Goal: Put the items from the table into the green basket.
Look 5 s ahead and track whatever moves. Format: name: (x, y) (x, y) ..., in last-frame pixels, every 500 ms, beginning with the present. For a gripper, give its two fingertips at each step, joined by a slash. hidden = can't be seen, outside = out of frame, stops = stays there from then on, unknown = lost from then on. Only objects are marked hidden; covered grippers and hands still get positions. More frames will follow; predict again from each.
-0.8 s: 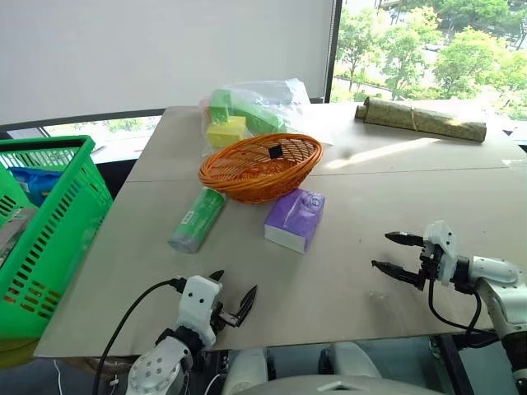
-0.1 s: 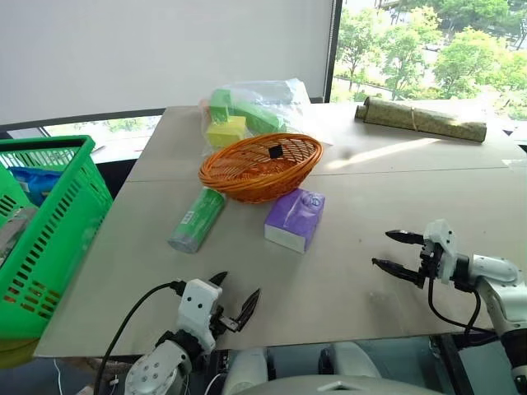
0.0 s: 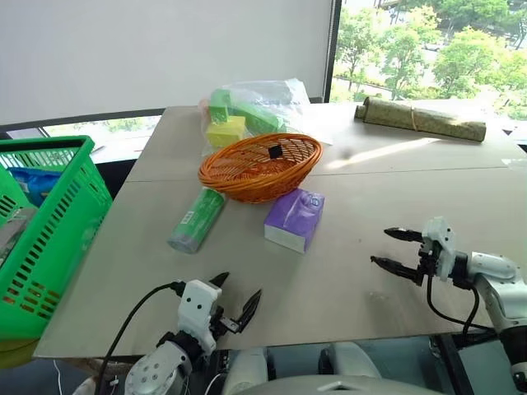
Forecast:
orange wicker basket: (261, 167) (264, 166) (285, 150) (310, 130) (367, 121) (404, 141) (436, 158) (436, 158) (436, 158) (442, 161) (445, 164)
green cylindrical roll: (198, 219) (200, 217) (204, 216) (209, 214) (208, 215) (202, 218) (200, 219) (202, 218) (187, 202) hidden (16, 221)
left gripper: (230, 272)/(262, 289) (211, 233)/(249, 248) (207, 216)/(246, 232) (205, 204)/(245, 221) (203, 203)/(241, 218) (189, 214)/(225, 225) (176, 221)/(207, 228) (181, 226)/(209, 234) (170, 214)/(196, 221) outside (2, 188)/(16, 209)
right gripper: (384, 230)/(371, 258) (325, 154)/(314, 191) (320, 130)/(309, 171) (328, 119)/(316, 163) (359, 112)/(341, 158) (346, 134)/(335, 176) (333, 152)/(328, 193) (329, 167)/(325, 210) (322, 175)/(319, 218) (305, 136)/(306, 181) (300, 108)/(303, 152)

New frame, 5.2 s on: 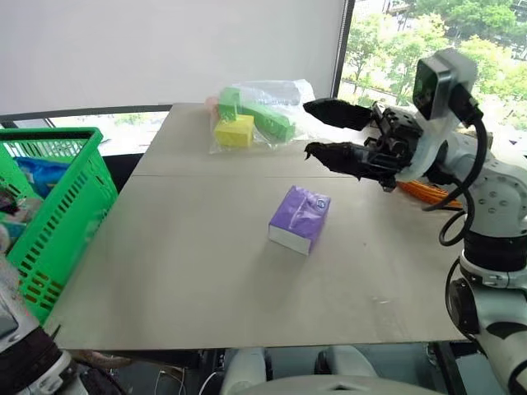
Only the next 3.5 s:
orange wicker basket: (445, 164) (438, 161) (427, 158) (416, 156) (413, 154) (427, 158) (441, 164) (436, 162)
purple tissue pack: (299, 219) (294, 220) (288, 220) (281, 219) (239, 181) (2, 169) hidden (8, 239)
left gripper: (2, 188)/(16, 209) (190, 179)/(228, 187) (252, 210)/(279, 212) (254, 216)/(277, 216) (214, 184)/(233, 182) outside outside (202, 215)/(226, 228)
right gripper: (303, 106)/(305, 149) (338, 173)/(332, 210) (362, 210)/(354, 246) (365, 212)/(356, 248) (352, 193)/(342, 230) (306, 132)/(301, 179) (301, 119)/(299, 168) (349, 182)/(336, 212)

